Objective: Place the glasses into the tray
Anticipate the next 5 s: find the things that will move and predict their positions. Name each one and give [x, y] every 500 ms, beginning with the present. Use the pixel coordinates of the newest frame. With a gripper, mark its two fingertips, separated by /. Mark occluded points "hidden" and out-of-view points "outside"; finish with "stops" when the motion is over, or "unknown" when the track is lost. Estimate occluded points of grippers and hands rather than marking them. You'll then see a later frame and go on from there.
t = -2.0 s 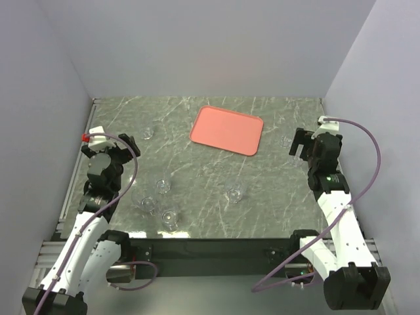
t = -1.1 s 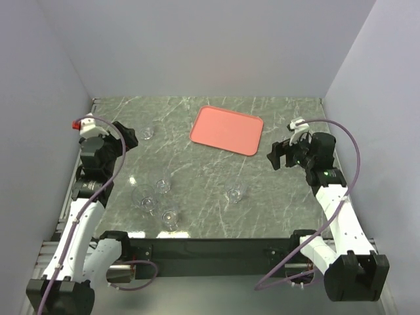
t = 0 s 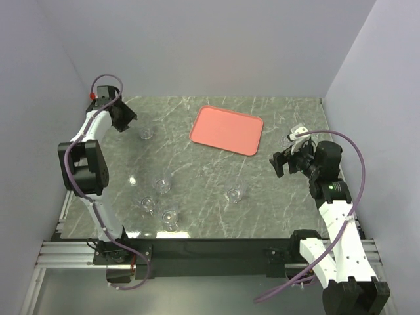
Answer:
clear glass: [146, 130] [146, 126] [156, 128] [181, 120] [195, 115] [205, 112] [209, 111] [206, 116] stops
robot's left gripper: [129, 127]/[136, 119] [135, 129]/[136, 129] [146, 127]/[146, 127] [167, 116]/[167, 116] [185, 113]/[185, 113] [194, 111]/[194, 111] [198, 110]/[198, 110] [196, 112]/[199, 111] [195, 110]/[204, 106] [180, 97]/[195, 92] [142, 122]/[163, 118]
robot's right gripper: [271, 159]/[290, 147] [271, 160]/[290, 147] [272, 159]/[292, 147] [272, 159]/[292, 147] [272, 159]/[291, 147] [273, 159]/[292, 147] [273, 160]/[292, 147] [273, 160]/[292, 147] [274, 159]/[293, 147] [268, 165]/[285, 153] [251, 177]/[262, 163]

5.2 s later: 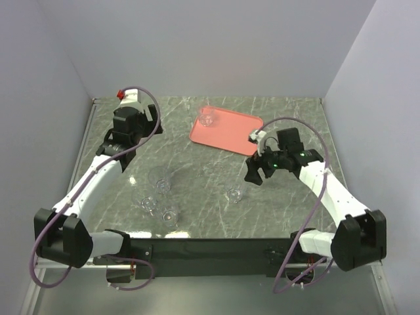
clear glass: [235, 190] [235, 190] [236, 189] [232, 172] [224, 138] [225, 120] stops
robot's left gripper: [138, 123]/[159, 120] [133, 117]/[156, 114] [134, 117]/[156, 114] [134, 117]/[156, 114] [133, 118]/[155, 115] [133, 118]/[155, 115] [133, 118]/[155, 115] [133, 118]/[155, 115] [133, 118]/[155, 115] [136, 120]/[158, 117] [149, 129]/[166, 125]
robot's right gripper: [245, 179]/[255, 166] [239, 181]/[245, 173] [241, 181]/[242, 180] [238, 164]/[238, 164] [230, 131]/[230, 131] [236, 114]/[236, 114] [234, 111]/[234, 111] [232, 113]/[233, 113] [229, 112]/[237, 111] [240, 126]/[249, 121] [261, 158]/[269, 153]

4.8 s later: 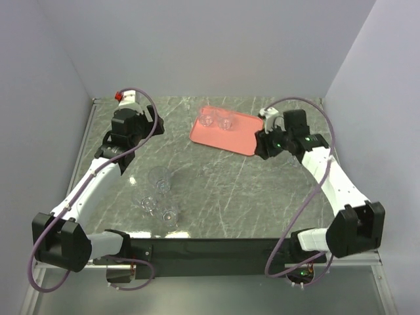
clear glass: [161, 180] [161, 180] [161, 180] [161, 180] [163, 180] [172, 172] [187, 148] [196, 134] [198, 132] stops
robot's left gripper: [142, 124]/[162, 120] [156, 152]/[169, 145] [161, 168]/[168, 163] [164, 175]/[170, 171] [170, 173]/[171, 172] [175, 168]/[175, 167] [194, 140]/[195, 140] [203, 128]/[204, 129] [204, 128]/[205, 128] [201, 123]/[210, 126] [181, 129]/[199, 131]
robot's right gripper: [255, 152]/[264, 146] [266, 162]/[274, 157] stops

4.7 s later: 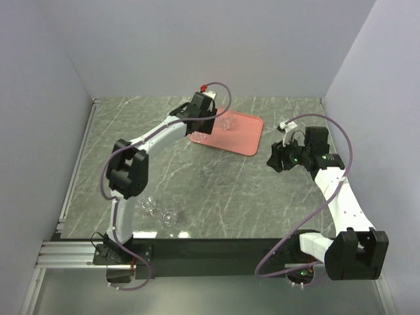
clear glass: [145, 199] [145, 199] [145, 199] [145, 199] [145, 200] [147, 197] [155, 181] [189, 157] [214, 142] [217, 138] hidden
robot's left gripper: [197, 125]/[209, 129] [168, 140]/[188, 139] [148, 170]/[165, 160] [146, 190]/[158, 179] [149, 194]/[158, 185] [152, 192]/[153, 191] [160, 175]/[161, 174] [195, 155]/[196, 155] [226, 141]/[227, 142] [226, 139]/[227, 139] [226, 133]/[226, 134]

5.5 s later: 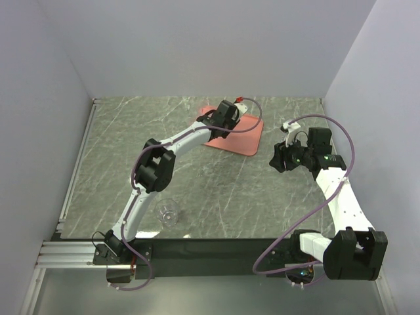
clear glass: [168, 213] [168, 213] [168, 213] [168, 213] [168, 213] [168, 215] [177, 208] [196, 190] [234, 143] [244, 125] [242, 120]
robot's left gripper: [220, 127]/[226, 131] [221, 116]/[231, 123] [189, 111]/[208, 119] [123, 139]/[148, 139] [99, 146]/[124, 137] [87, 151]/[111, 136] [85, 151]/[109, 136] [87, 150]/[111, 136] [90, 149]/[114, 136] [93, 148]/[117, 136] [94, 148]/[118, 136]
robot's right gripper: [270, 163]/[279, 158] [270, 163]/[279, 158] [262, 167]/[270, 160] [213, 186]/[215, 176] [169, 207]/[174, 196] [167, 212]/[172, 201] [172, 206]/[172, 206] [196, 181]/[196, 181] [242, 138]/[242, 138] [253, 119]/[253, 119] [250, 111]/[250, 111]

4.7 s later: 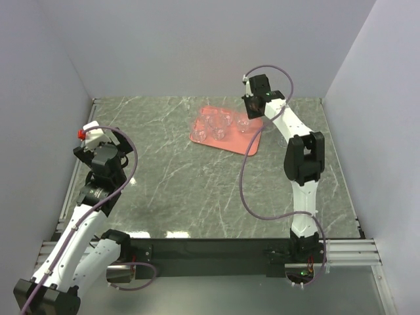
clear glass: [287, 138] hidden hidden [287, 138] [287, 138] [287, 138] [287, 138] [286, 135] [270, 130] [262, 126] [257, 123]
robot's left gripper: [94, 148]/[118, 136] [94, 148]/[119, 136] [95, 148]/[120, 136] [98, 147]/[123, 136] [105, 144]/[130, 136] [108, 143]/[133, 136] stops
robot's right gripper: [252, 117]/[252, 117] [249, 114]/[249, 114] [245, 112]/[254, 110] [256, 108]/[267, 104] [289, 116]/[300, 115] [294, 130]/[303, 131] [295, 133]/[301, 134] [297, 132]/[297, 132] [282, 124]/[282, 124] [270, 119]/[270, 119] [266, 117]/[266, 117]

